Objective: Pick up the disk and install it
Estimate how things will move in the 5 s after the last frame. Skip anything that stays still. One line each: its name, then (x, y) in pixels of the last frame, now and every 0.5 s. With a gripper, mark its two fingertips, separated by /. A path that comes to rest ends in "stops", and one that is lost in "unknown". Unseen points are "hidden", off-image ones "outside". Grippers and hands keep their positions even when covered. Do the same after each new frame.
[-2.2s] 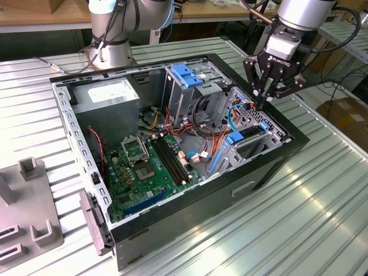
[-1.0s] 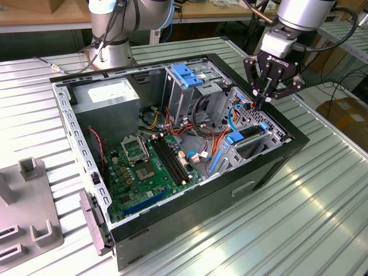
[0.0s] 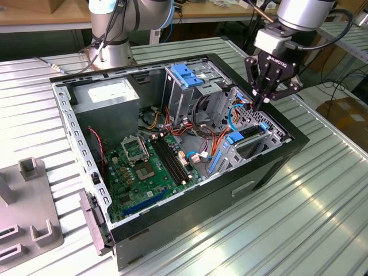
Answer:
black SATA power connector: (256, 109) (256, 109) (255, 109) (254, 110) (254, 110) (254, 112) (254, 115) (255, 117) (255, 119) stops
gripper: (257, 104)/(260, 106) (257, 104)/(259, 106) (257, 105)/(259, 106) (256, 105)/(259, 107) (256, 105)/(258, 107) (257, 106)/(259, 108) (257, 109)/(259, 111) (257, 112)/(259, 114) (257, 114)/(259, 116) stops

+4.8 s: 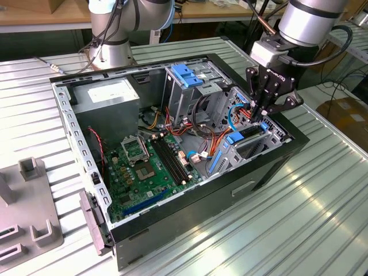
black SATA power connector: (254, 120) (253, 120) (253, 121) (253, 121) (254, 124) (254, 126) stops
gripper: (256, 115)/(258, 117) (256, 115)/(258, 117) (256, 115)/(258, 117) (255, 115)/(257, 117) (256, 119)/(258, 121) (255, 121)/(257, 123) stops

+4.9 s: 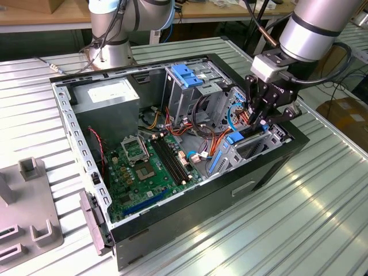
gripper: (253, 121)/(257, 125) (255, 117)/(259, 121) (257, 119)/(257, 119) (257, 119)/(257, 119) (257, 119)/(257, 119) (257, 119)/(257, 119) (257, 118)/(257, 118) (259, 115)/(260, 115) (262, 111)/(262, 111) (261, 110)/(261, 110) (259, 107)/(259, 107)

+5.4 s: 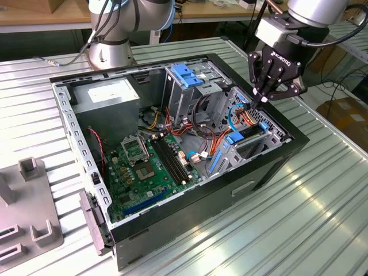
gripper: (257, 105)/(257, 105) (255, 104)/(255, 104) (255, 104)/(255, 104) (255, 104)/(255, 104) (255, 102)/(256, 103) (254, 101)/(254, 101) (251, 98)/(251, 98) (252, 99)/(252, 99) (251, 99)/(252, 100) (249, 99)/(252, 102) (245, 98)/(251, 103)

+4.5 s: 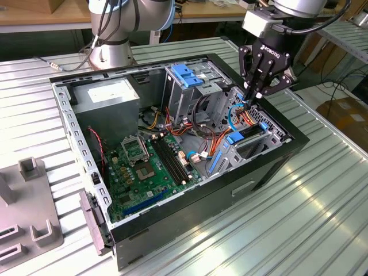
gripper: (249, 99)/(252, 102) (245, 98)/(251, 103) (242, 97)/(249, 103) (241, 98)/(249, 103) (243, 101)/(251, 105) (244, 102)/(251, 106) (247, 104)/(249, 106) (247, 106)/(249, 107) (248, 108)/(250, 110) (250, 112)/(252, 114) (251, 116)/(254, 117)

